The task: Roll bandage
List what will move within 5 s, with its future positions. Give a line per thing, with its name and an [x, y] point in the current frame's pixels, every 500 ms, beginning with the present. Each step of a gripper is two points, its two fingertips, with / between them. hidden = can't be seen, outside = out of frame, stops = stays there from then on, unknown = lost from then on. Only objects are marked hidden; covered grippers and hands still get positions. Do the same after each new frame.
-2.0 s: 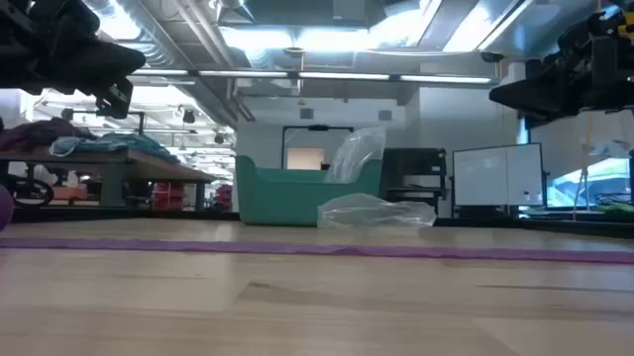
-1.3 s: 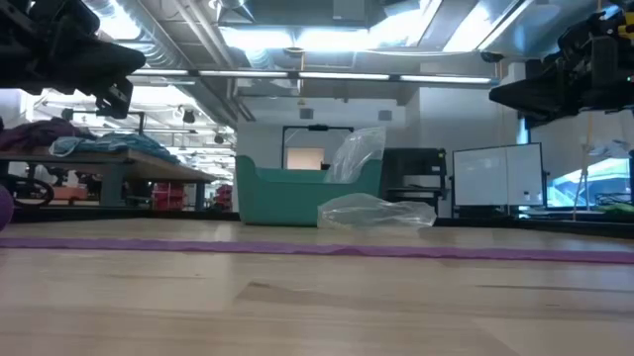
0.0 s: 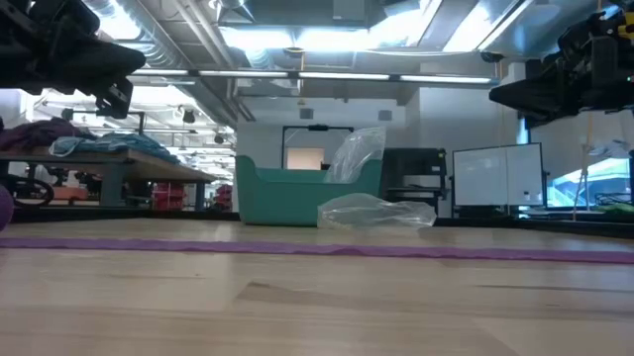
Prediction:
purple bandage: [302, 248] [302, 248] [302, 248] [302, 248] [302, 248] [302, 248] [302, 248] [302, 248] [302, 248] [299, 247] [275, 238]
robot's left gripper: [144, 68]/[144, 67] [144, 67]/[144, 67] [147, 61]/[146, 61] [155, 13]/[155, 13] [199, 4]/[198, 3] [67, 65]/[67, 64] outside outside outside outside outside
robot's right gripper: [489, 97]/[488, 99] [489, 97]/[487, 99] [489, 96]/[487, 99] [488, 82]/[487, 86] [489, 77]/[487, 81] [489, 76]/[488, 79] [489, 76]/[487, 83] [491, 74]/[485, 90] stops

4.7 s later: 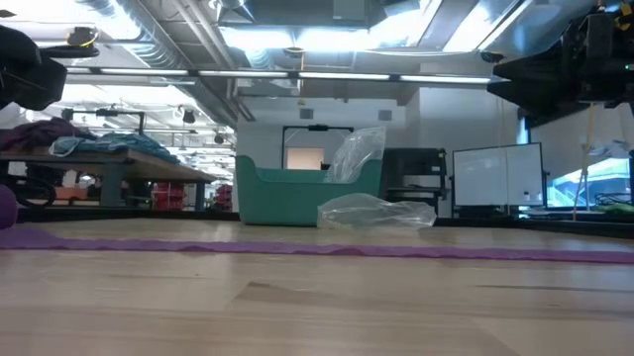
purple bandage: [297, 247] [260, 231] [223, 216] [264, 200] [324, 185] [384, 170] [378, 181] [378, 188] [387, 188] [396, 188] [393, 183]
robot's left gripper: outside outside [40, 64]/[42, 54] outside [309, 5]/[310, 3] [313, 9]/[313, 7] [317, 5]/[317, 2] outside outside outside outside
robot's right gripper: [491, 72]/[485, 89] [496, 62]/[487, 80] [512, 30]/[491, 54] [454, 13]/[436, 38] outside/[365, 0] [333, 16]/[331, 31] [326, 25]/[325, 26] outside outside outside outside

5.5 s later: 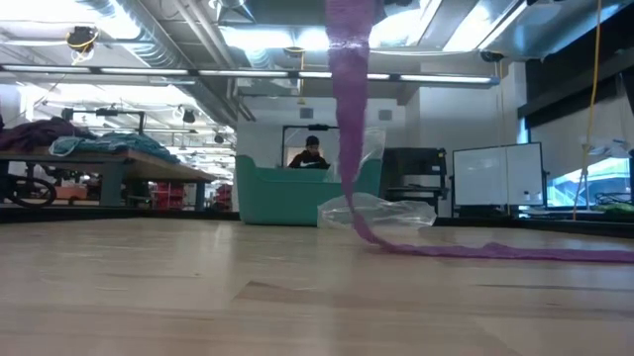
purple bandage: [386, 178] [449, 141] [458, 99] [264, 153] [219, 183] [238, 174] [238, 163] [239, 157] [255, 136] [344, 129] [379, 114]

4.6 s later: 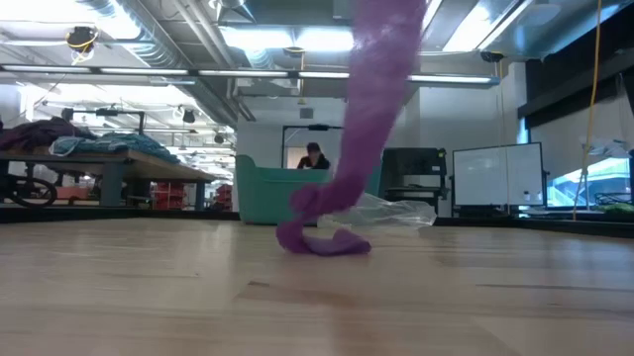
purple bandage: [365, 125] [382, 111] [315, 102] [273, 99] [280, 103] [293, 111] [292, 113] [300, 104] [311, 93] [320, 88] [326, 90]
robot's left gripper: outside outside outside outside outside outside [329, 30]/[329, 30] [328, 26]/[328, 26] outside outside outside
robot's right gripper: outside outside outside outside outside outside/[326, 21] outside/[338, 17] outside/[388, 2] [402, 19]/[384, 48] [344, 85]/[335, 109] [330, 97]/[330, 98]

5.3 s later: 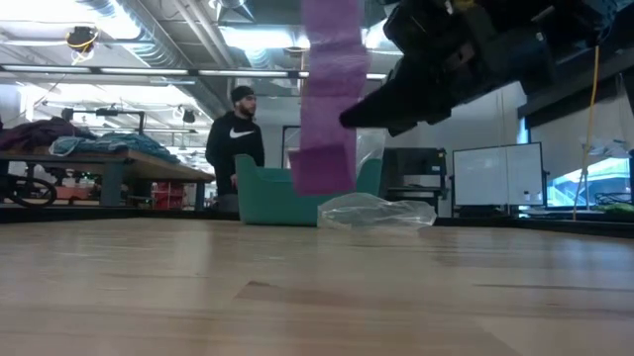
purple bandage: [330, 91] [327, 99] [323, 108] [332, 104] hidden hidden hidden [393, 42] [414, 92] [376, 111] [362, 104]
robot's right gripper: [339, 125]/[339, 126] [379, 90]/[368, 105] [352, 1]/[338, 32] outside outside outside [361, 21]/[362, 25] [378, 36]/[374, 51] [420, 23]/[410, 51] [402, 51]/[401, 85] [369, 11]/[371, 38]

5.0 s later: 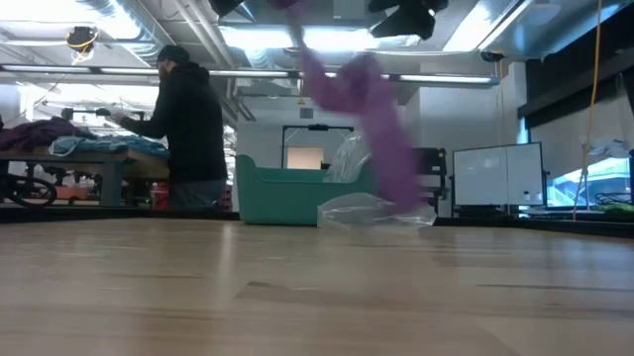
purple bandage: [362, 104] [287, 173] [307, 91] [286, 85] [297, 91] [287, 90] [267, 74] [241, 50] [214, 26] [288, 25] [246, 38]
robot's right gripper: [369, 11]/[371, 38] [428, 41]/[413, 67] [378, 68]/[367, 91] [350, 49]/[344, 73] [336, 76]/[337, 81] [332, 81]/[332, 82] [316, 81]/[317, 85] [345, 90]/[345, 90] [367, 98]/[367, 98] [336, 29]/[340, 39] [330, 8]/[330, 17]

